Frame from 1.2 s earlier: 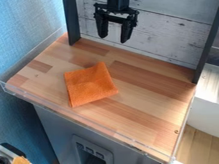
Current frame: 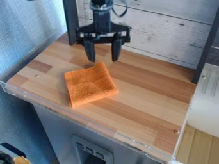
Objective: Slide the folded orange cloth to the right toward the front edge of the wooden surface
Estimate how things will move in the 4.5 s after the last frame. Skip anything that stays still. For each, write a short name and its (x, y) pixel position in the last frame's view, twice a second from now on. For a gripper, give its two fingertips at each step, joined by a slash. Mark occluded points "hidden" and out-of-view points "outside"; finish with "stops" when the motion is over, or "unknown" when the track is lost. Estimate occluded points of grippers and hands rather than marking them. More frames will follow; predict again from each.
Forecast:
folded orange cloth: (89, 84) (89, 84) (89, 84) (90, 84) (91, 84) (99, 89) (106, 92) (113, 96) (120, 100) (127, 104)
black robot gripper: (93, 62)/(115, 61) (95, 73)/(109, 72) (97, 84)/(104, 84) (99, 90)/(103, 89) (101, 91)/(105, 91) (104, 98)/(108, 98) (108, 101)/(114, 103) (112, 105)/(121, 108) (115, 100)/(130, 106) (115, 87)/(142, 98)

